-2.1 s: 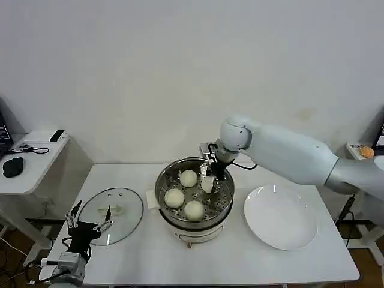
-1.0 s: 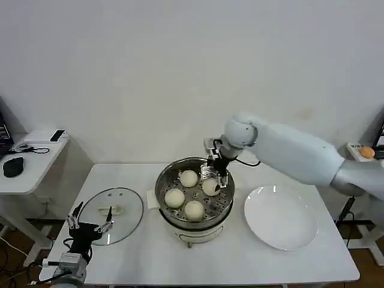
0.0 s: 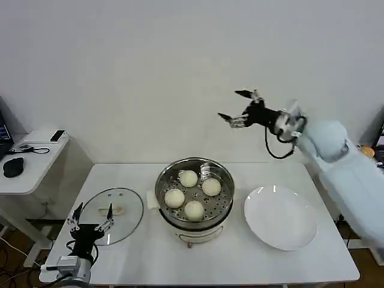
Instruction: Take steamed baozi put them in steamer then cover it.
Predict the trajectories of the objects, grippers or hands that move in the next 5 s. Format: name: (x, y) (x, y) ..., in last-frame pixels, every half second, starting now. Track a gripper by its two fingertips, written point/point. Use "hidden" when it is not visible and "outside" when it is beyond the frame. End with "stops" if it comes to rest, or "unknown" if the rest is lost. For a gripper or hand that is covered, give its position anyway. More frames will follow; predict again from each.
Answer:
robot's left gripper: (85, 201)/(111, 202) (83, 203)/(109, 203) (80, 201)/(106, 205) (97, 203)/(110, 214) (106, 207)/(112, 219) (108, 200)/(112, 213) (107, 197)/(111, 210) (106, 193)/(111, 205) (106, 195)/(109, 200) (108, 201)/(108, 201) (104, 202)/(104, 202)
robot's right gripper: (220, 108)/(236, 90) (260, 143)/(280, 136) (282, 179)/(303, 177) (293, 184)/(315, 183) (297, 190)/(320, 190) (296, 196)/(319, 195) (297, 198)/(320, 198) stops

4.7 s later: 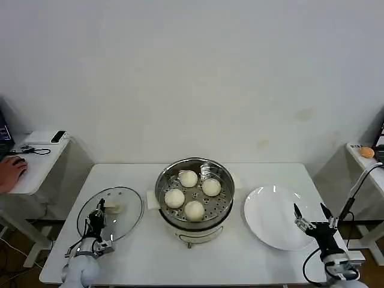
glass lid with cream handle: (110, 215) (106, 215) (92, 211) (108, 196) (124, 182) (147, 176) (169, 181) (181, 182) (187, 182) (190, 185) (192, 189)
robot's left gripper: (107, 201)/(107, 201) (103, 201)/(103, 201) (90, 195)/(90, 195) (85, 182)/(85, 182) (110, 163)/(110, 163) (145, 156)/(145, 156) (166, 162)/(166, 162) (179, 165)/(179, 165) (184, 162)/(184, 162) (190, 166)/(190, 166) (192, 168)/(192, 168)
robot's right gripper: (298, 201)/(321, 201) (298, 198)/(321, 198) (294, 194)/(316, 193) (294, 193)/(317, 192) (298, 194)/(320, 194) (298, 194)/(320, 194) (296, 194)/(318, 193) stops

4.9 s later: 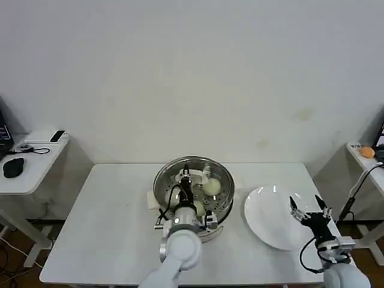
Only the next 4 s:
robot's left gripper: (191, 168)/(191, 168) (193, 170)/(193, 170) (191, 170)/(191, 170) (189, 163)/(193, 178) (190, 165)/(196, 181) (186, 166)/(195, 183) (154, 156)/(171, 172) (114, 179)/(137, 187) (98, 203)/(123, 206)
robot's right gripper: (294, 194)/(315, 193) (293, 195)/(314, 194) (293, 195)/(314, 194) (292, 196)/(314, 195) (292, 196)/(314, 195) (292, 196)/(314, 196) (286, 193)/(307, 192) (275, 193)/(296, 191) (272, 199)/(292, 198)

